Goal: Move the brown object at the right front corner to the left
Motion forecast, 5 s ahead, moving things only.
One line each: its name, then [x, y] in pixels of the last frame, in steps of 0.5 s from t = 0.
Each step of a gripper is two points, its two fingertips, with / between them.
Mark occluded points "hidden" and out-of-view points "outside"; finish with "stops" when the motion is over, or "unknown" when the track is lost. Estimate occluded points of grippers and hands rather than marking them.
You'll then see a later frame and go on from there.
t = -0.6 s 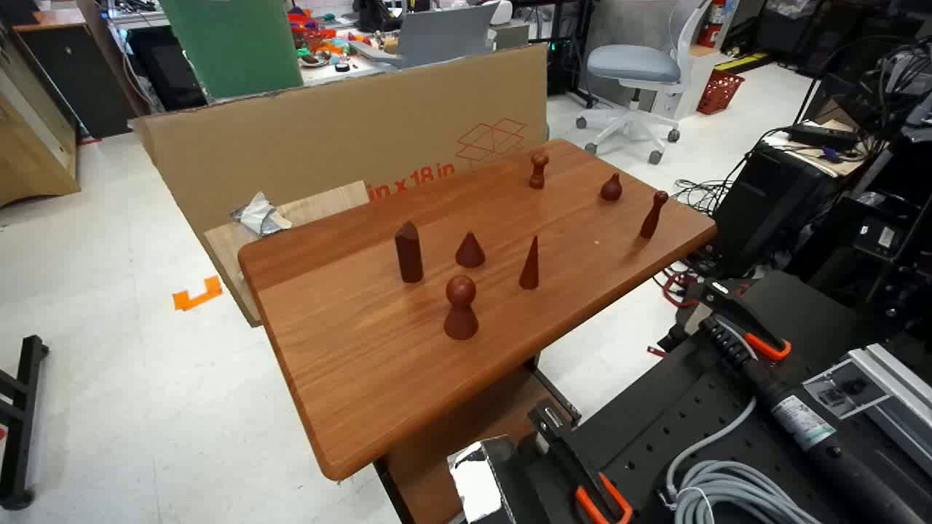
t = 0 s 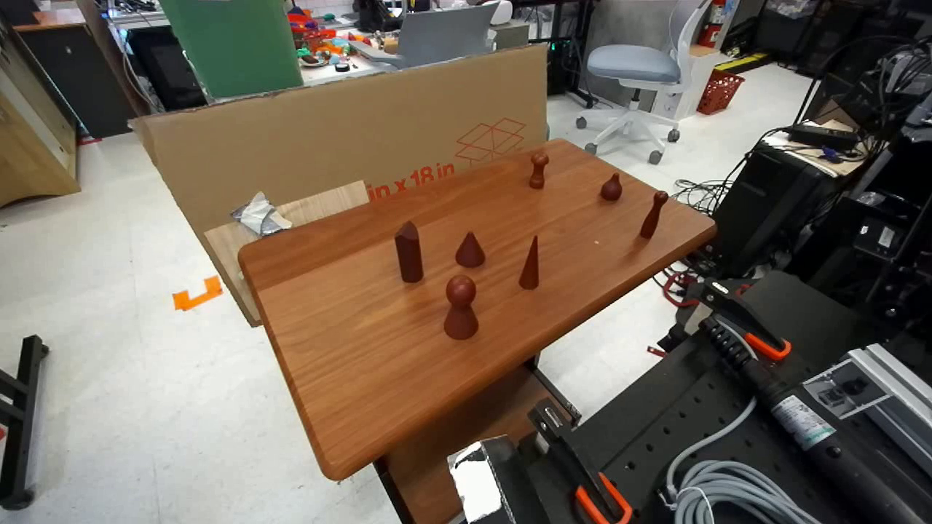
slender brown wooden peg with round head: [654, 215] [654, 215] [654, 215] [654, 215] [654, 215] [654, 215] [654, 215] [654, 215] [658, 210] [647, 202] [601, 174]
gripper: outside outside outside/[822, 4] [769, 95]/[722, 127] [740, 118]/[695, 149] [721, 147]/[679, 177] [705, 166]/[665, 196] [692, 182]/[660, 210] [677, 200]/[667, 212] [676, 204]/[669, 212] [610, 147]/[602, 154]

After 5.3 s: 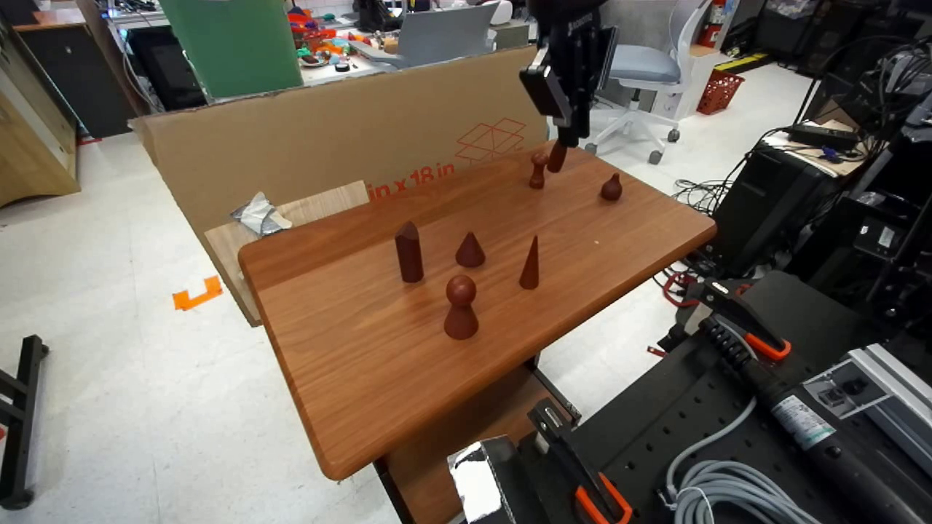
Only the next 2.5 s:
slender brown wooden peg with round head: [561, 148] [564, 172] [567, 195] [570, 214] stops
gripper: [580, 136]/[571, 144] [578, 175]/[570, 183] [581, 196]/[576, 204] [582, 204]/[578, 212] [597, 195]/[589, 208] [694, 135]/[667, 157]

